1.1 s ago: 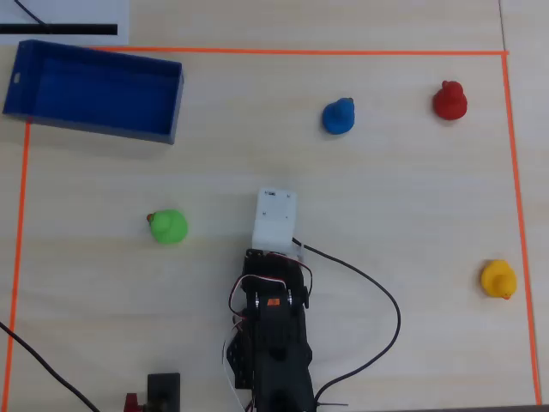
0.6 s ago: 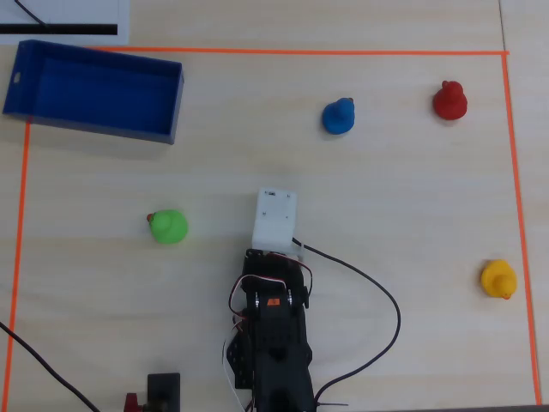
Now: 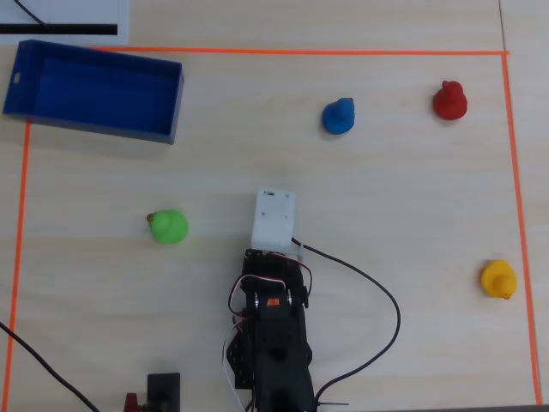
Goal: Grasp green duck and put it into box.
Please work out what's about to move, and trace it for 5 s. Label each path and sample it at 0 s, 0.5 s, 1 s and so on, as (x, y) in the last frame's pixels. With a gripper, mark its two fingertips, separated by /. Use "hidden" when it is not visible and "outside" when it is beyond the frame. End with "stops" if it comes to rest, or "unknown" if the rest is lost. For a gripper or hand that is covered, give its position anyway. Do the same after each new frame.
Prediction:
gripper: (268, 254)/(262, 253) (271, 247)/(260, 245) (206, 212)/(164, 203) (180, 224)/(141, 211) (177, 223)/(139, 210) (180, 228)/(143, 213) (173, 235)/(136, 221) (170, 234)/(136, 223) (172, 234)/(137, 223) (170, 222)/(135, 211) (171, 223)/(163, 221)

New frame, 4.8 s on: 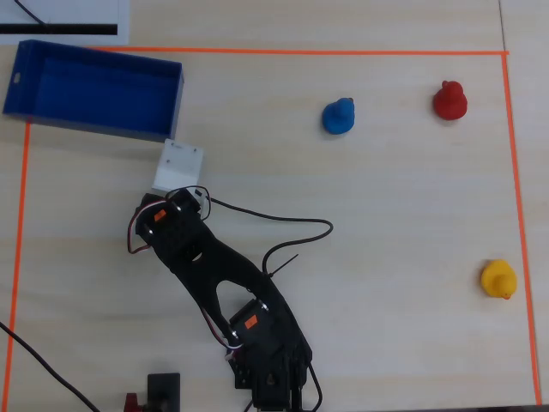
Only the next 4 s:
green rubber duck: hidden hidden (130, 123) (96, 93) (98, 79) stops
gripper: (173, 222)/(151, 216) (172, 210)/(164, 208) (119, 125)/(111, 121) (89, 91)/(80, 88) (104, 96)/(76, 89) (154, 75)/(154, 75) (261, 192)/(261, 192) (267, 253)/(267, 253) (271, 253)/(264, 251)

